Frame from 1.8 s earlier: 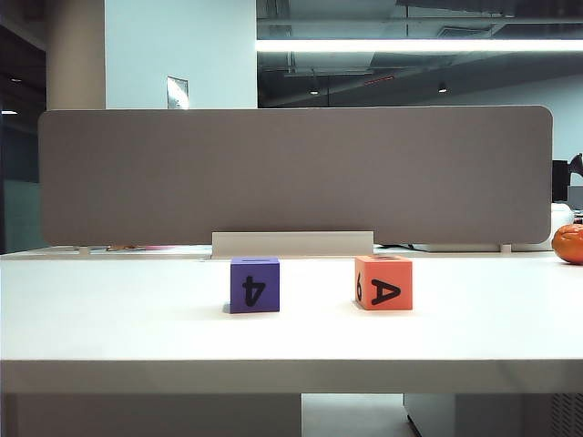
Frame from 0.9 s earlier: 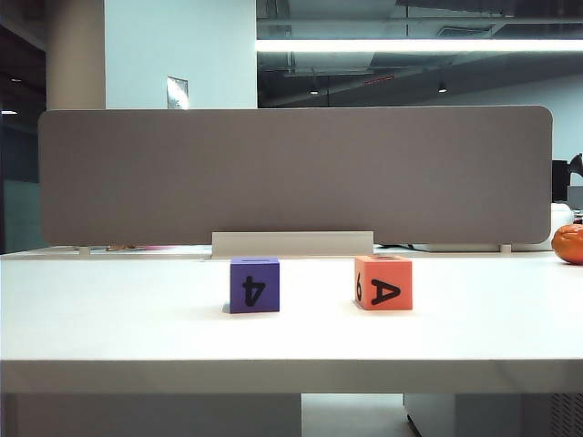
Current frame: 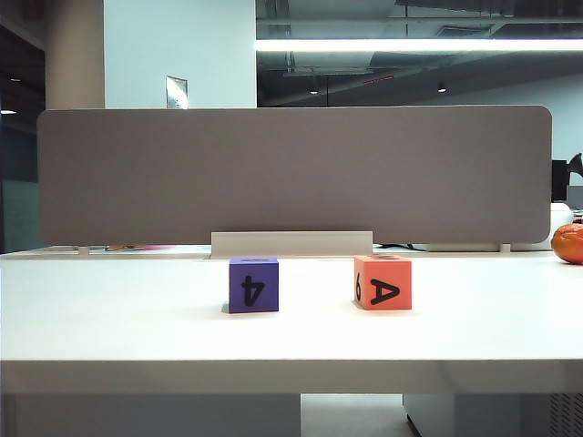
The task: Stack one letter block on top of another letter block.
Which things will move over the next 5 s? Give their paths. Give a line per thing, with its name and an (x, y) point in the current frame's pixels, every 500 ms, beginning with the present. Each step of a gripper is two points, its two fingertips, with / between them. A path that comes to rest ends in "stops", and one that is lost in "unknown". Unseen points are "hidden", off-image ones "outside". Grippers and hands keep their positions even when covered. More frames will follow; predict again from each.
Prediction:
purple letter block: (254, 285) (254, 285) (254, 285) (254, 285) (254, 285) (254, 285) (255, 280) (271, 273) (284, 269) stops
robot's left gripper: outside outside (107, 96)/(122, 87) (222, 205)/(236, 200) (213, 229)/(288, 215) (210, 270)/(284, 255) (222, 283)/(276, 273) (244, 263)/(273, 256) (252, 211)/(312, 209) (229, 190)/(278, 178) (240, 197)/(282, 190)

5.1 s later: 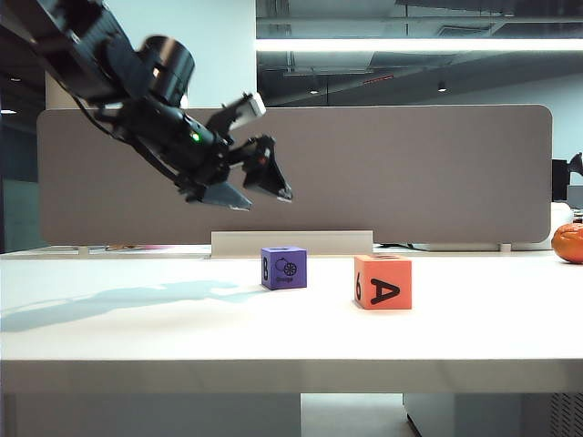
purple letter block: (284, 269) (284, 269) (284, 269) (287, 269) (290, 269) (316, 207) (363, 182) (377, 214) (381, 234) stops
robot's left gripper: (252, 206)/(292, 199) (266, 235)/(300, 234) (269, 248)/(300, 250) (275, 263)/(299, 266) (281, 263)/(296, 265) (292, 204)/(308, 200) (354, 188)/(371, 180) (369, 211)/(388, 210) (371, 230)/(390, 230) (367, 236)/(394, 236) (362, 232)/(401, 232)

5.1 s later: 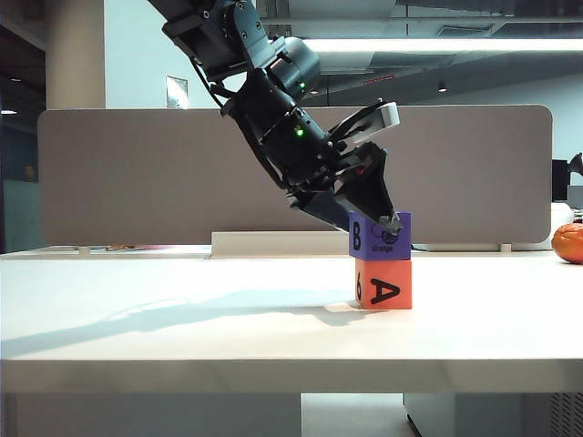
robot's left gripper: (362, 232)/(400, 231) (349, 163)/(389, 150) (266, 90)/(266, 90) (153, 127)/(154, 127) (66, 178)/(67, 178) (75, 184)/(76, 183) (79, 170)/(81, 170) outside outside outside outside

